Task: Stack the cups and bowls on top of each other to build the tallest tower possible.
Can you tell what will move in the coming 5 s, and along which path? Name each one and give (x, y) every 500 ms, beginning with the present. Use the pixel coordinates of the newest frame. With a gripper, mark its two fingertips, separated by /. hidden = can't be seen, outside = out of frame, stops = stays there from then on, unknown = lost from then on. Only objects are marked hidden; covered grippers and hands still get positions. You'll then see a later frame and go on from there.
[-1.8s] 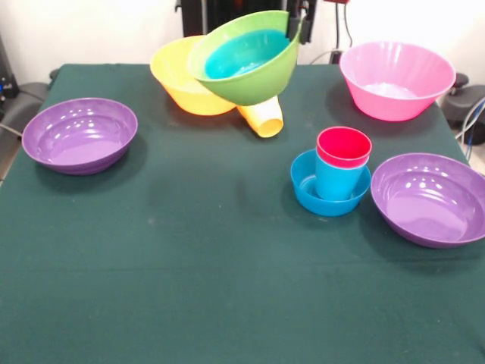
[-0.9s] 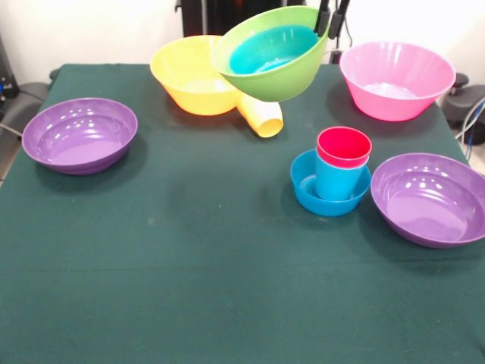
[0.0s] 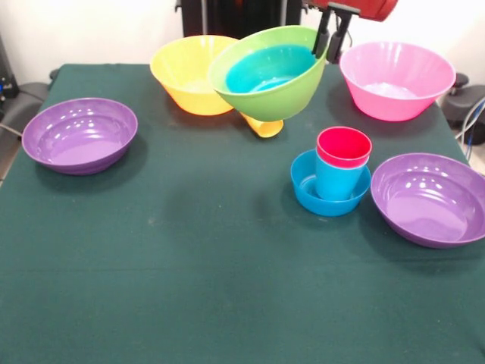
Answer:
green bowl: (268, 72) (276, 78) (274, 79) (287, 71) (306, 70) (310, 89) (311, 101) (314, 108) (316, 106) stops
small blue bowl: (271, 72) (279, 77) (276, 78) (289, 70) (308, 68) (311, 88) (311, 101) (314, 107) (316, 105) stops
gripper: (326, 55)/(326, 55) (334, 62)/(334, 62) (332, 66)/(332, 66) (343, 58)/(343, 58) (362, 56)/(362, 56) (365, 77)/(365, 77) (363, 94)/(363, 94) (366, 103)/(366, 103) (368, 103)/(368, 103) (363, 101)/(363, 101) (363, 100)/(363, 100)

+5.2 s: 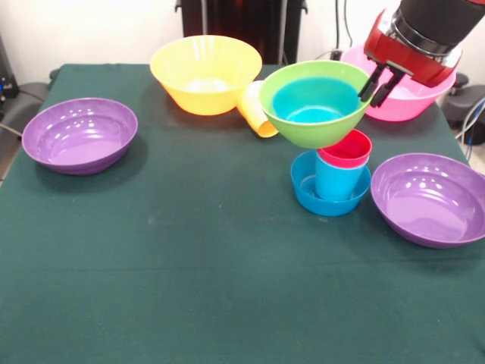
green bowl: (316, 103) (316, 101) (322, 98) (325, 96) (325, 96) (323, 101) stops
small blue bowl: (316, 102) (316, 100) (322, 97) (325, 95) (325, 95) (323, 99) (323, 102) stops
gripper: (366, 102)/(366, 102) (365, 101)/(365, 101) (372, 98)/(372, 98) (375, 97)/(375, 97) (374, 98)/(374, 98) (372, 102)/(372, 102) (372, 107)/(372, 107) stops

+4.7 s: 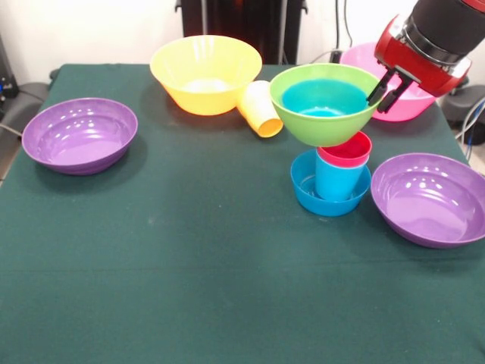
green bowl: (325, 103) (327, 103) (329, 104) (335, 106) (341, 106) (346, 105) (342, 106) (334, 110) (330, 112) (329, 111) (326, 110)
small blue bowl: (325, 102) (327, 102) (329, 103) (335, 105) (342, 105) (347, 104) (341, 105) (333, 109) (329, 111) (327, 109) (325, 108)
gripper: (373, 107)/(373, 107) (374, 108)/(374, 108) (377, 109)/(377, 109) (384, 110)/(384, 110) (393, 109)/(393, 109) (399, 109)/(399, 109) (389, 120)/(389, 120) (377, 125)/(377, 125) (376, 125)/(376, 125) (376, 120)/(376, 120) (372, 116)/(372, 116)

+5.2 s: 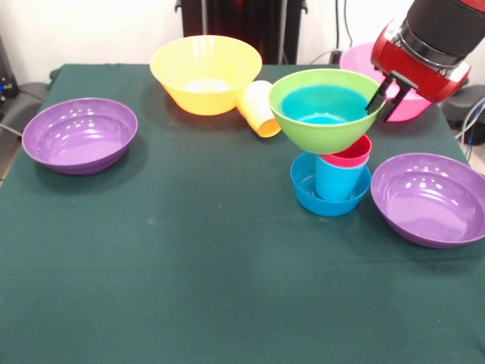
green bowl: (326, 110) (328, 110) (334, 110) (337, 111) (341, 113) (341, 113) (343, 113) (346, 115) (347, 115) (348, 115) (351, 114)
small blue bowl: (325, 108) (327, 108) (332, 109) (336, 109) (339, 111) (339, 111) (341, 112) (344, 115) (344, 114) (346, 113) (349, 112)
gripper: (371, 117)/(371, 117) (374, 118)/(374, 118) (379, 118)/(379, 118) (383, 119)/(383, 119) (385, 128)/(385, 128) (385, 128)/(385, 128) (387, 129)/(387, 129) (390, 135)/(390, 135) (390, 133)/(390, 133) (390, 130)/(390, 130) (397, 129)/(397, 129)

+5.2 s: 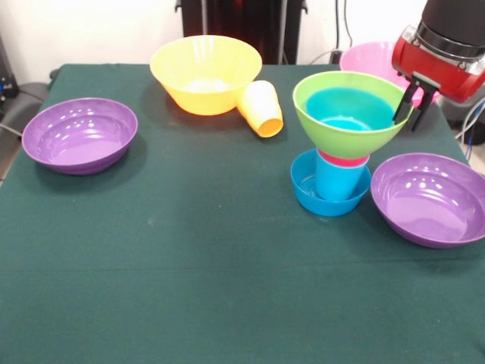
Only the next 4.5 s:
gripper: (398, 128)/(398, 128) (403, 131)/(403, 131) (399, 130)/(399, 130) (398, 130)/(398, 130) (398, 130)/(398, 130) (398, 131)/(398, 131) (406, 137)/(387, 125) (407, 141)/(381, 123) stops

